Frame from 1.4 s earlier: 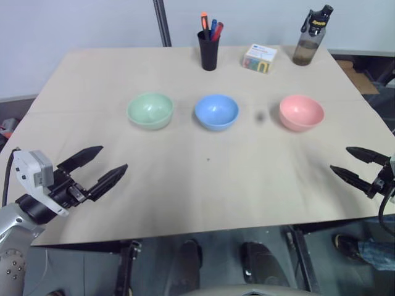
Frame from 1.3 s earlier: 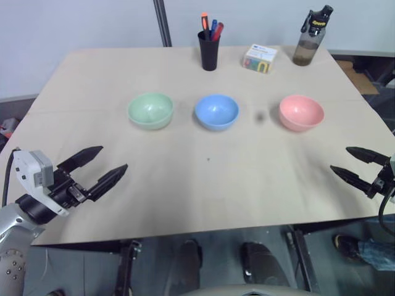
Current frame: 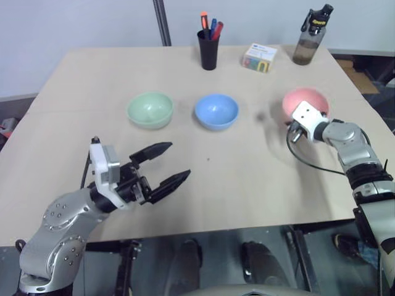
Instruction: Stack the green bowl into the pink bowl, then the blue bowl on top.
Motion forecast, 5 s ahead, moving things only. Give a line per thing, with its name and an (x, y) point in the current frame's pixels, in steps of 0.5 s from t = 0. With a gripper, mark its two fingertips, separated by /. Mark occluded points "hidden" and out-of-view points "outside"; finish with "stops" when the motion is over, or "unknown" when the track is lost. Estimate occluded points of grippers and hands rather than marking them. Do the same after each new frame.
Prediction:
pink bowl: (305, 106) (263, 138) (242, 152) (242, 152) (242, 152) (243, 152) (242, 152) (239, 152) (239, 152) (245, 152) (243, 152)
green bowl: (151, 111) (149, 111) (148, 111) (151, 111) (146, 106) (209, 114) (237, 138) (239, 149) (239, 149) (245, 149) (243, 149)
left gripper: (173, 143)/(191, 170) (171, 142)/(189, 169) (165, 136)/(182, 159) (156, 119)/(169, 137) (141, 104)/(148, 114) (207, 131)/(211, 138) (238, 148)/(237, 159) (212, 121)/(217, 137) (151, 154)/(172, 176) (150, 113)/(173, 138) (189, 105)/(197, 127)
right gripper: (293, 116)/(286, 123) (251, 152)/(249, 160) (231, 160)/(225, 178) (239, 138)/(226, 164) (248, 124)/(231, 154) (285, 145)/(267, 172) (315, 157)/(292, 185) (301, 142)/(282, 171) (246, 95)/(236, 125) (252, 107)/(244, 137) (299, 129)/(278, 157)

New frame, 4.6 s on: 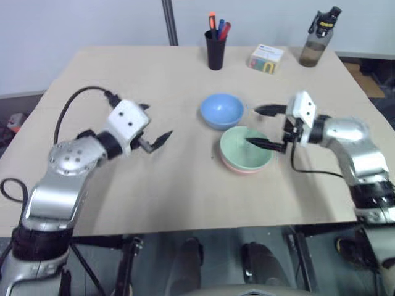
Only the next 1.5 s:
blue bowl: (222, 112) (217, 112) (219, 110) (227, 94)
left gripper: (150, 105)/(173, 131) (199, 105)/(203, 126) (212, 113)/(214, 125) (219, 115)/(223, 120)
right gripper: (254, 110)/(245, 139) (310, 134)/(286, 161) (310, 127)/(283, 154) (310, 128)/(283, 155)

